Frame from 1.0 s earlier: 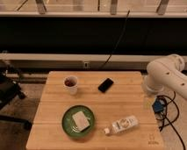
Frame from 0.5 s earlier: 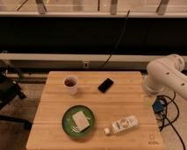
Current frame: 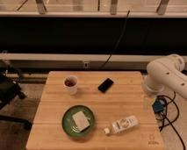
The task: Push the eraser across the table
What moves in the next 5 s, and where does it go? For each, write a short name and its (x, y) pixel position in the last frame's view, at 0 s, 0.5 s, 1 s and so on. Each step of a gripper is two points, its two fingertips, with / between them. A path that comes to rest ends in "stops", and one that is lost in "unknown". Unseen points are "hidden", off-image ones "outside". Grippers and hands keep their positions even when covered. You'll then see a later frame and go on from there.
robot's right gripper: (145, 109)/(140, 88) (145, 109)/(140, 88) (143, 103)/(137, 83) (139, 100)/(134, 81) (135, 97)/(129, 78) (133, 95)/(127, 77) (132, 94)/(126, 77) (131, 94)/(125, 76) stops

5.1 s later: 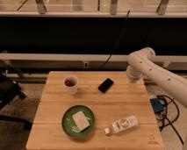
black eraser: (106, 85) (106, 85) (106, 85) (106, 85) (106, 85) (106, 85) (106, 85) (106, 85) (105, 85) (103, 85) (100, 85)
robot's right gripper: (131, 93)/(125, 76) (130, 92)/(126, 78) (131, 90)/(127, 79) (130, 86)/(128, 83) (128, 86)/(127, 85) (126, 87)/(125, 86) (121, 87)/(121, 87) (115, 89)/(115, 88) (110, 90)/(110, 89) (104, 90)/(103, 89) (98, 90)/(97, 89)

